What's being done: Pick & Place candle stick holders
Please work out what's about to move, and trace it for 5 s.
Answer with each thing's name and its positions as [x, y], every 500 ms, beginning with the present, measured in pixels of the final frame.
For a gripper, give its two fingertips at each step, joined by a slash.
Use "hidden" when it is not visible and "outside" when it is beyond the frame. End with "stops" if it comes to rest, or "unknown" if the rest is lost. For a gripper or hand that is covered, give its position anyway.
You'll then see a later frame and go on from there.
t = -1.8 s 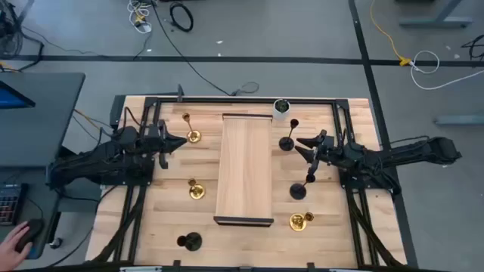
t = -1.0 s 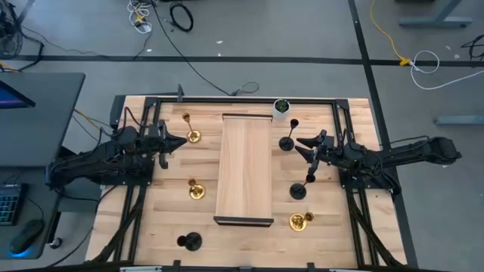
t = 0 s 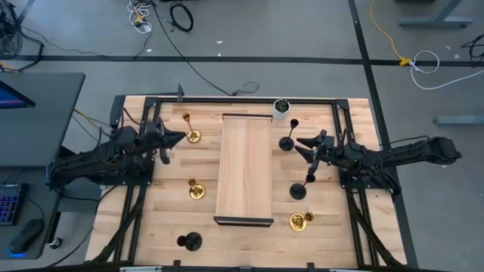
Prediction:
gold candlestick holder: [192, 130] [192, 130] [192, 130] [192, 130] [192, 130] [192, 130] [192, 130] [192, 129] [203, 124] [214, 120] [224, 123]
robot's left gripper: [186, 133]/[186, 133] [180, 119]/[180, 120] [181, 123]/[183, 124] [181, 120]/[190, 126] [187, 120]/[196, 127] [189, 120]/[197, 126] [192, 122]/[194, 123] [194, 122]/[194, 122] [202, 114]/[202, 114] [215, 114]/[216, 114] [232, 116]/[232, 116]

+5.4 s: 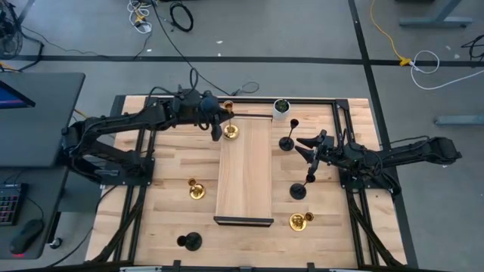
robot's left gripper: [234, 116]/[234, 116] [236, 116]/[236, 117] [236, 116]/[237, 118] [235, 115]/[237, 122] [219, 117]/[221, 126] [198, 146]/[198, 155] [187, 166]/[187, 175] [188, 177]/[187, 185] [192, 182]/[191, 190] [195, 183]/[194, 191] [198, 181]/[197, 190]

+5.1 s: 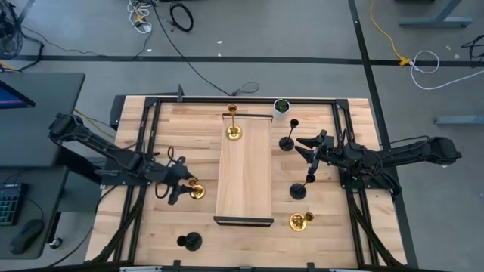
gold candlestick holder: [196, 190] [196, 190] [196, 190] [195, 186] [196, 179] [201, 159] [220, 154] [230, 157] [231, 158] stops
robot's left gripper: [198, 182]/[197, 190] [200, 183]/[199, 191] [199, 185]/[199, 189] [199, 186]/[199, 187] [199, 177]/[199, 177] [205, 155]/[205, 155] [225, 151]/[225, 151] [235, 154]/[235, 154] [235, 154]/[235, 155] [236, 157]/[236, 159] [236, 157]/[236, 164]

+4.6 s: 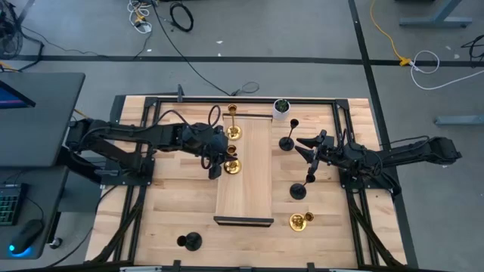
robot's left gripper: [237, 156]/[236, 159] [236, 156]/[236, 164] [224, 153]/[224, 163] [196, 145]/[198, 155] [191, 146]/[193, 155] [195, 148]/[198, 157] stops
robot's right gripper: [294, 146]/[296, 140] [294, 146]/[296, 140] [294, 146]/[296, 140] [294, 146]/[296, 140] [294, 146]/[296, 140] [295, 144]/[298, 137] [297, 138]/[301, 133] [297, 135]/[303, 131] [293, 134]/[300, 128] [285, 133]/[292, 126] [285, 133]/[289, 130]

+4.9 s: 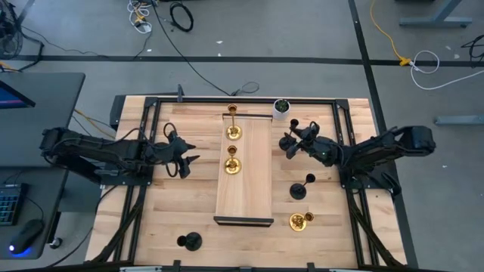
black candlestick holder: [289, 137] [288, 136] [288, 129] [279, 125] [268, 126] [262, 127] stops
robot's right gripper: [284, 133]/[290, 129] [287, 131]/[287, 131] [285, 126]/[285, 126] [278, 117]/[278, 116] [261, 122]/[261, 122] [257, 122]/[257, 121] [257, 123]/[258, 121] [257, 122]/[260, 117] [260, 124]/[267, 112] [278, 135]/[284, 120] [299, 163]/[299, 147]

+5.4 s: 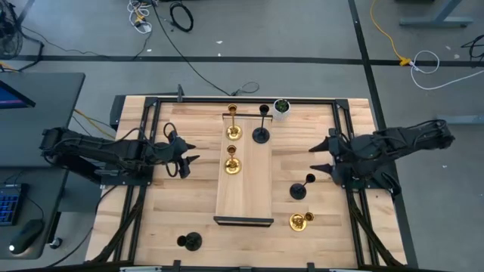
black candlestick holder: [302, 188] [302, 188] [302, 188] [302, 188] [302, 188] [302, 188] [302, 188] [302, 188] [302, 187] [301, 176] [300, 166]
robot's right gripper: [309, 168]/[308, 152] [308, 175]/[309, 160] [311, 181]/[311, 166] [308, 187]/[308, 173] [305, 193]/[304, 179] [302, 190]/[302, 177] [301, 188]/[302, 175] [300, 186]/[301, 176] [300, 182]/[300, 181] [300, 179]/[300, 179] [298, 167]/[298, 167]

